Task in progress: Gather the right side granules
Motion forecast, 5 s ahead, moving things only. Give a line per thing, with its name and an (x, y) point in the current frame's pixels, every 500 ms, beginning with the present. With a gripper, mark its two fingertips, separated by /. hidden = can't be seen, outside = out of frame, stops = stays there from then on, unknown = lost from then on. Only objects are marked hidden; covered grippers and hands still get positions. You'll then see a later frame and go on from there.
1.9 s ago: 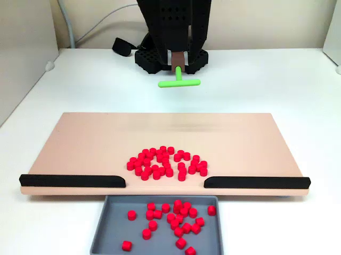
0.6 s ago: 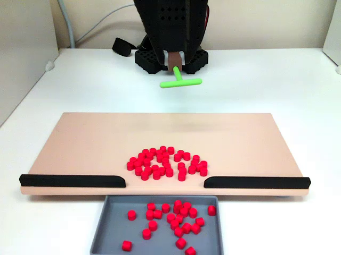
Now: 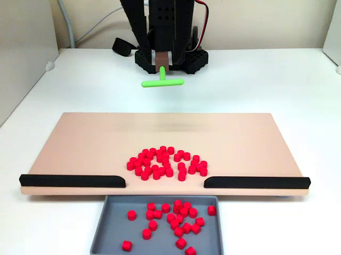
green T-shaped sweeper with brown handle: (163, 71) (147, 71) (126, 84) (105, 98) (101, 114) (98, 130) (95, 147) (95, 151) (98, 154) (106, 154) (113, 155)
gripper: (153, 62)/(163, 62) (141, 61)/(151, 61) (94, 65)/(103, 64) (79, 93)/(86, 89) (67, 113)/(72, 109) (62, 135)/(68, 130) (63, 147)/(69, 141) (63, 154)/(70, 148) (70, 159)/(75, 153) (80, 161)/(85, 155) (87, 160)/(92, 154)

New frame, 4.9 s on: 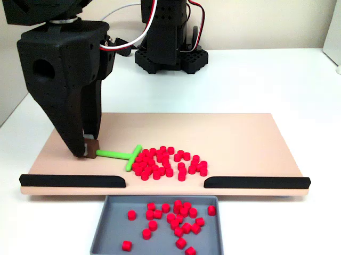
green T-shaped sweeper with brown handle: (112, 155) (117, 155) (119, 155) (120, 156) (123, 157) (115, 137) (115, 114) (155, 100) (170, 90) (175, 87) (170, 80)
gripper: (87, 160)/(91, 154) (92, 161)/(97, 154) (93, 161)/(97, 155) (94, 161)/(98, 155) (98, 162)/(102, 156) (90, 155)/(95, 148) (89, 105)/(99, 102) (145, 90)/(155, 91) (168, 79)/(178, 80) (167, 77)/(178, 77) (160, 72)/(171, 72)

